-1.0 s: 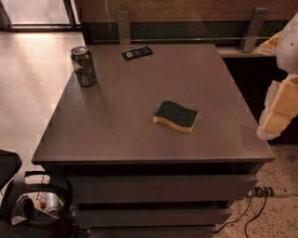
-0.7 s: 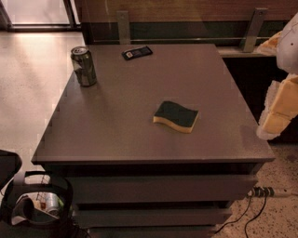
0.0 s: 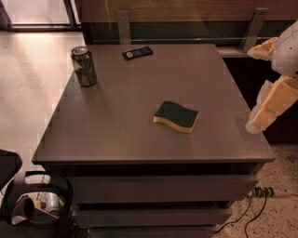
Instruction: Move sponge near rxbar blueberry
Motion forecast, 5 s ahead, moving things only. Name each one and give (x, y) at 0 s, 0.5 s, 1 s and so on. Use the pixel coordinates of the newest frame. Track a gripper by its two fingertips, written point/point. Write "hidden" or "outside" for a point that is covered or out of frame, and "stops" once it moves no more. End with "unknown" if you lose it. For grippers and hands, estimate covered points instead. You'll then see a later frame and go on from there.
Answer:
green and yellow sponge: (176, 117) (176, 117) (176, 117) (176, 117) (176, 117) (176, 117) (176, 117) (173, 119) (170, 120) (175, 115) (189, 101)
robot gripper: (250, 129)/(249, 53) (234, 130)/(237, 59) (216, 134)/(226, 66) (205, 135)/(216, 72) (195, 141)/(202, 83) (186, 145)/(189, 93) (179, 143)/(182, 99) (175, 135)/(178, 106) (174, 132)/(175, 108) (178, 126)/(180, 104) (192, 112)/(195, 92)

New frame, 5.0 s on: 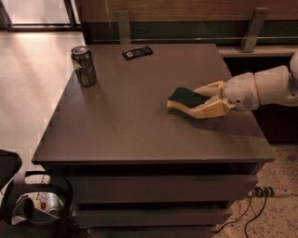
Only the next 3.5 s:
green and yellow sponge: (189, 101) (203, 77) (194, 65) (180, 57) (168, 54) (159, 52) (158, 54) (157, 55)
robot gripper: (192, 112)/(195, 92) (205, 86)/(210, 69) (195, 73)/(201, 58) (180, 64)/(186, 52) (167, 61)/(174, 48) (159, 59)/(165, 47) (157, 60)/(164, 48) (156, 62)/(162, 50)

